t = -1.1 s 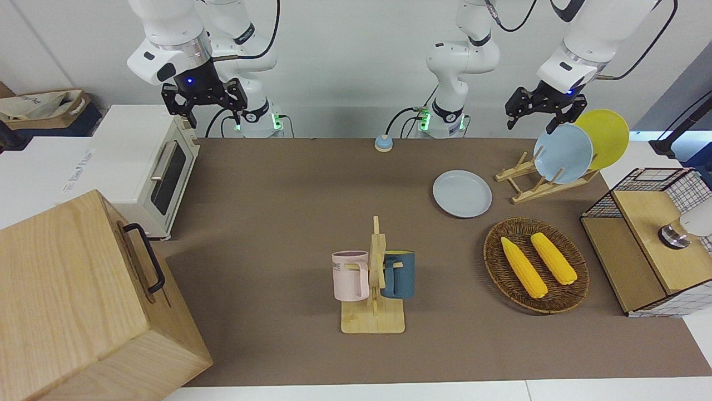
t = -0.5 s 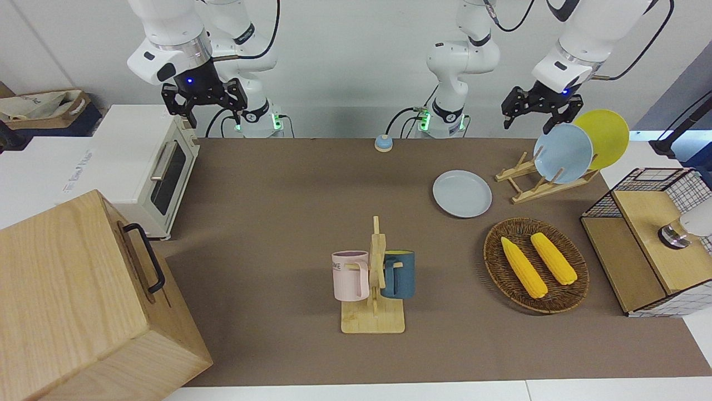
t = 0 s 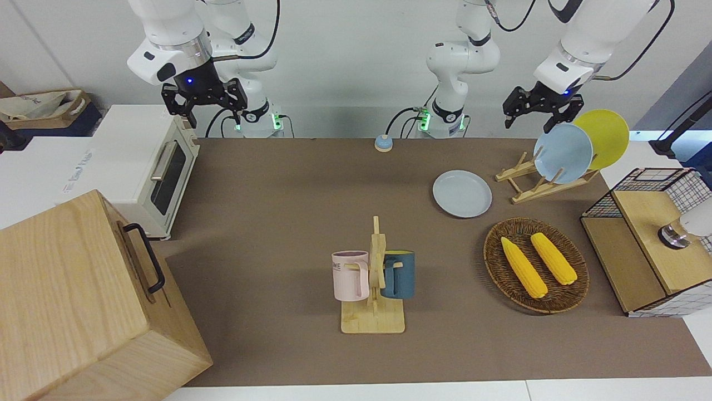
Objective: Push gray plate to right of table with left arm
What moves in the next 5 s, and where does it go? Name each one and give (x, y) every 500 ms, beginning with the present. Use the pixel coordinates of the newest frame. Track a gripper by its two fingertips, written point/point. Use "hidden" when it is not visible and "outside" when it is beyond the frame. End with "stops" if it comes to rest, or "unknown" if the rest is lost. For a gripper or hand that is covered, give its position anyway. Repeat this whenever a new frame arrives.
gray plate: (462, 194) (462, 194) (462, 194) (462, 194) (462, 194) (462, 194) (460, 194) (459, 195) (441, 196) (413, 198) (371, 197)
robot's left gripper: (509, 126)/(544, 130) (499, 139)/(532, 141) (492, 162)/(522, 162) (485, 177)/(512, 176) (479, 184)/(505, 182) (475, 190)/(500, 188) (477, 192)/(495, 191) (484, 192)/(485, 192) (477, 193)/(477, 193) (437, 194)/(438, 194) (396, 191)/(397, 191)

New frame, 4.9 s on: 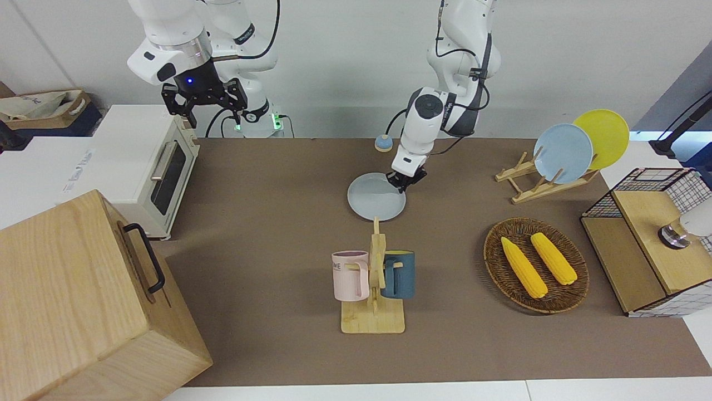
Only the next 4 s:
gray plate: (376, 197) (342, 197) (322, 197) stops
robot's left gripper: (401, 191)/(402, 191) (367, 191)/(368, 191) (346, 191)/(347, 190) (342, 190)/(343, 190) (342, 188)/(361, 184) (366, 175)/(393, 170) (411, 164)/(442, 161) (461, 153)/(494, 151) (500, 141)/(535, 143)

